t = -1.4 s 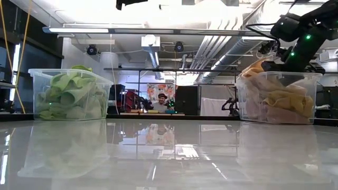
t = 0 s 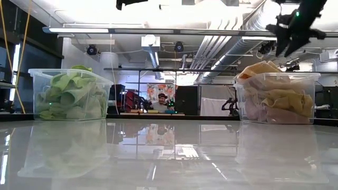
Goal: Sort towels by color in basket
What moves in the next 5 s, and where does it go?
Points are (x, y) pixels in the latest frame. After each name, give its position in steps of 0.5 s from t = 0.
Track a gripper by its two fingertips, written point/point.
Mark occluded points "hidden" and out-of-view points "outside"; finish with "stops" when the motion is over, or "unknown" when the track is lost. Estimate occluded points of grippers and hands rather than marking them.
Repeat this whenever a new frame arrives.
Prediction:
light orange towel: (267, 75) (267, 75) (267, 76) (269, 83) (270, 86) (270, 83) stops
robot's left gripper: outside outside outside outside outside outside outside outside outside outside (138, 0)/outside
robot's right gripper: (278, 58)/(285, 58) (264, 55)/(270, 55) (267, 66)/(274, 65) (262, 85)/(267, 85) (267, 94)/(270, 93) (250, 60)/(256, 63) (260, 94)/(260, 94) (257, 77)/(262, 78) (247, 15)/(250, 21) outside outside

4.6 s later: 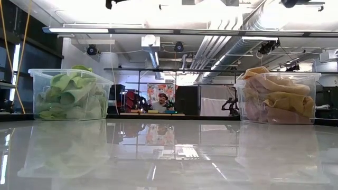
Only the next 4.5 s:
robot's left gripper: outside (138, 0)/outside (138, 2)/outside (138, 1)/outside outside (137, 3)/outside outside (79, 1)/outside (85, 44)/(76, 36) (85, 46)/(76, 38)
robot's right gripper: outside (280, 3)/(278, 6) (267, 46)/(267, 46) (265, 48)/(265, 48) stops

